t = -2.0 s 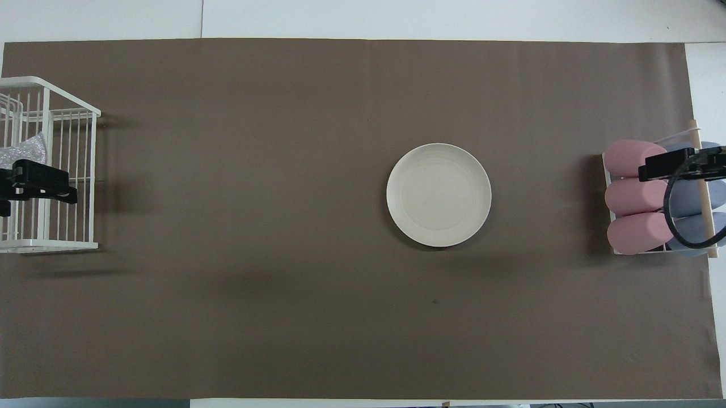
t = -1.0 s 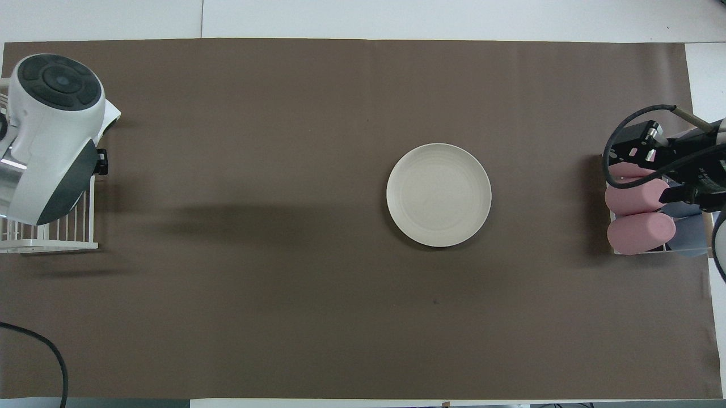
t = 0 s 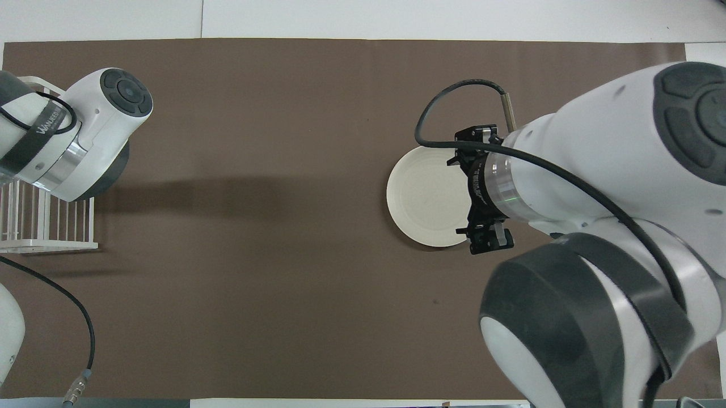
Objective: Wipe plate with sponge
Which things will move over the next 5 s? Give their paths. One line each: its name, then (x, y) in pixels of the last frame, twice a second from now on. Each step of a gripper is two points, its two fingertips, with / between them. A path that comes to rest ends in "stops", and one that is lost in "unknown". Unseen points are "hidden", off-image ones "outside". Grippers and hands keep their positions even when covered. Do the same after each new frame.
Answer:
silver mesh sponge: hidden hidden hidden (101, 168) (157, 183) (213, 198) (261, 211) (264, 213) (265, 214) (266, 217) (275, 217)
robot's left gripper: (40, 161)/(6, 159) (26, 158)/(24, 158) (30, 143)/(28, 143) (83, 145)/(81, 146) (113, 143)/(112, 145) (200, 189)/(200, 190) (254, 208)/(254, 209) (258, 211)/(258, 211) (257, 212)/(258, 213) (258, 215)/(258, 216) (251, 215)/(254, 223)
robot's right gripper: (463, 227)/(453, 165) (370, 208)/(374, 148) (355, 224)/(356, 165) (348, 231)/(348, 171) (337, 237)/(335, 177) (320, 239)/(317, 180) (303, 254)/(299, 198) (304, 252)/(300, 195) (303, 235)/(301, 211) (301, 223)/(301, 221) (304, 224)/(304, 221)

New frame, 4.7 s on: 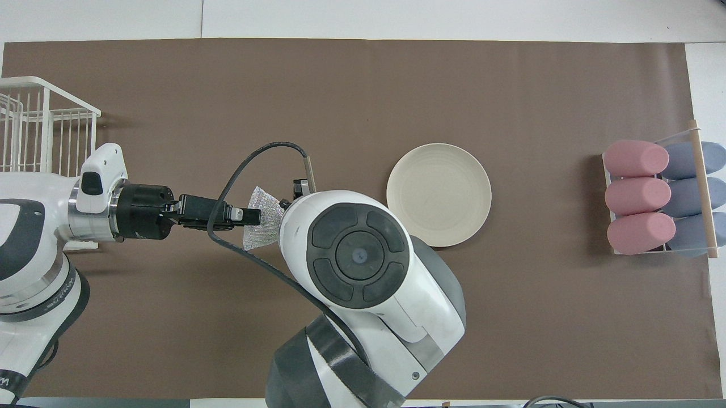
silver mesh sponge: (267, 219) (280, 216) (373, 181) (416, 196) (424, 215) (439, 212) (432, 213) (420, 217) (441, 201) (424, 205) (407, 208)
robot's left gripper: (258, 215)/(259, 218) (246, 218)/(248, 227) (237, 225)/(225, 230) (193, 227)/(173, 228) (170, 228)/(142, 227) (168, 227)/(140, 228) (167, 224)/(139, 226) stops
robot's right gripper: (302, 224)/(302, 221) (312, 221)/(312, 219) (398, 179)/(398, 177) (435, 195)/(434, 193) (435, 211)/(435, 209) (467, 203)/(466, 201) (445, 208)/(444, 206) (436, 211)/(435, 209) (456, 193)/(455, 192) (430, 203)/(429, 202) (413, 209)/(413, 207)

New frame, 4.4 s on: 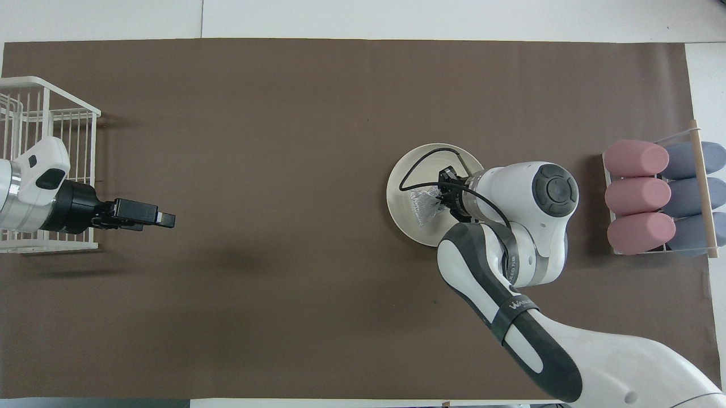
silver mesh sponge: (427, 205) (410, 208) (392, 209) (357, 208) (323, 236) (304, 241) (297, 247) (297, 247) (297, 247) (297, 248) (271, 247)
robot's left gripper: (170, 221)/(141, 224) (170, 220)/(141, 224) (170, 220)/(141, 224) (181, 208)/(159, 217) (210, 199)/(204, 215) (260, 209)/(254, 223) (289, 218)/(279, 232) (294, 228)/(290, 234) (292, 231)/(292, 232) (289, 232)/(289, 232) (265, 235)/(264, 236)
robot's right gripper: (439, 200)/(438, 198) (413, 209)/(412, 208) (407, 205)/(407, 203) (375, 208)/(374, 206) (350, 238)/(350, 235) (335, 244)/(335, 242) (329, 247)/(329, 244) (329, 247)/(329, 244) (329, 247)/(329, 244) (343, 265)/(328, 226) (464, 227)/(420, 190)

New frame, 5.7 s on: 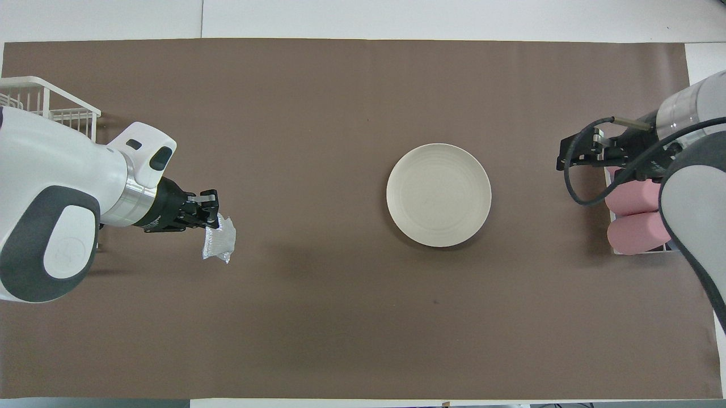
silver mesh sponge: (219, 238) (178, 244) hidden hidden hidden (24, 160) (28, 159) hidden hidden (22, 162) (22, 162)
robot's left gripper: (214, 222)/(212, 223) (134, 222)/(132, 222) (65, 204)/(62, 204) (6, 169)/(3, 168) (22, 154)/(20, 153) (44, 151)/(41, 151) (53, 149)/(40, 147) (36, 147)/outside (51, 150)/outside (43, 135)/outside (27, 166)/outside
robot's right gripper: (616, 176)/(562, 164) (652, 172)/(598, 168) (686, 185)/(625, 186) (693, 182)/(632, 183) (699, 177)/(637, 178) stops

